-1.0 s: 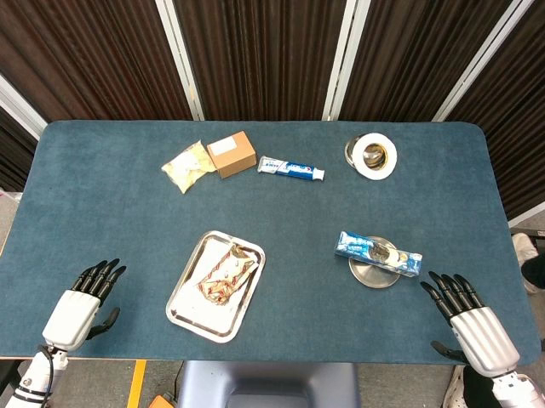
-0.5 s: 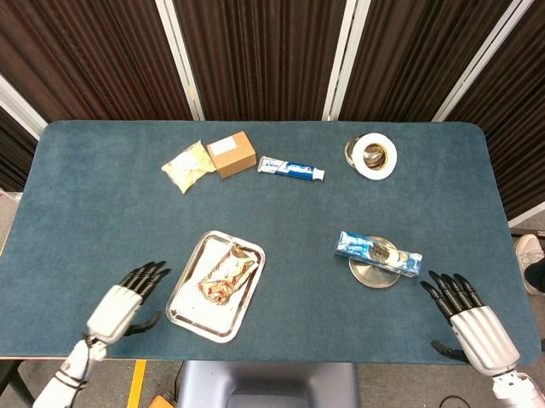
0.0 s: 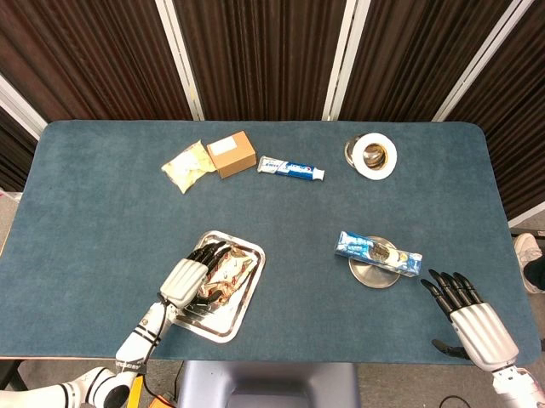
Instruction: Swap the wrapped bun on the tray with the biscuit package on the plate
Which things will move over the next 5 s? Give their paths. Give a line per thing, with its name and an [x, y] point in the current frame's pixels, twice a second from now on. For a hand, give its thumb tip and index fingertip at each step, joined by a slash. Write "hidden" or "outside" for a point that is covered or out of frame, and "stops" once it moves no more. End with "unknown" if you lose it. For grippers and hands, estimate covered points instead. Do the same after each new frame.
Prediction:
wrapped bun: [227, 274] [224, 273] [238, 241] [276, 212] [292, 219] stops
blue biscuit package: [378, 253] [378, 253] [378, 253] [378, 253] [378, 253] [378, 253] [380, 254] [361, 273] [337, 303] [329, 316] [329, 316]
left robot hand: [221, 292]/[230, 248] [226, 282]/[232, 253] [238, 253]/[246, 223] [272, 224]/[282, 195] [279, 235]/[295, 196] [189, 264]/[197, 221] [159, 269]/[164, 225] [154, 269]/[159, 225] [149, 270]/[153, 226] [142, 270]/[146, 226] [134, 267]/[136, 223]
right robot hand: [433, 342]/[422, 280] [435, 337]/[427, 276] [439, 334]/[432, 272] [440, 325]/[434, 263] [430, 328]/[422, 267] [392, 295]/[383, 239] [373, 272]/[369, 234] [356, 286]/[347, 252] [335, 319]/[313, 281] [347, 310]/[322, 259] [333, 266]/[310, 213]

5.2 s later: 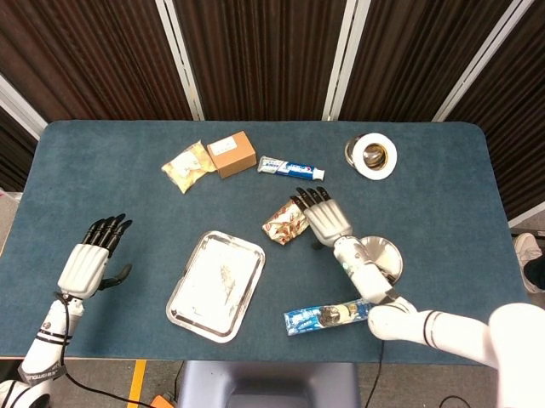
wrapped bun: [292, 219] [291, 222] [307, 223] [375, 240] [373, 252] stops
blue biscuit package: [329, 316] [329, 316] [329, 316] [329, 316] [329, 316] [329, 316] [329, 316] [329, 316] [309, 299] [258, 276] [209, 278]
left robot hand: [130, 265]/[132, 221] [117, 260]/[117, 216] [118, 263]/[118, 218] [140, 280]/[144, 237] [163, 304]/[175, 261] [214, 328]/[233, 283] [296, 343]/[320, 297] [322, 340]/[346, 298] [302, 317]/[318, 286] [252, 289]/[260, 266] [206, 285]/[210, 247]
right robot hand: [313, 247]/[291, 197] [280, 237]/[266, 193] [288, 224]/[284, 196] [359, 242]/[354, 212] [365, 259]/[353, 218] [416, 291]/[416, 232] [443, 301]/[450, 239] [468, 293]/[485, 230] [469, 296]/[486, 232] [459, 302]/[470, 238] [448, 308]/[455, 245]

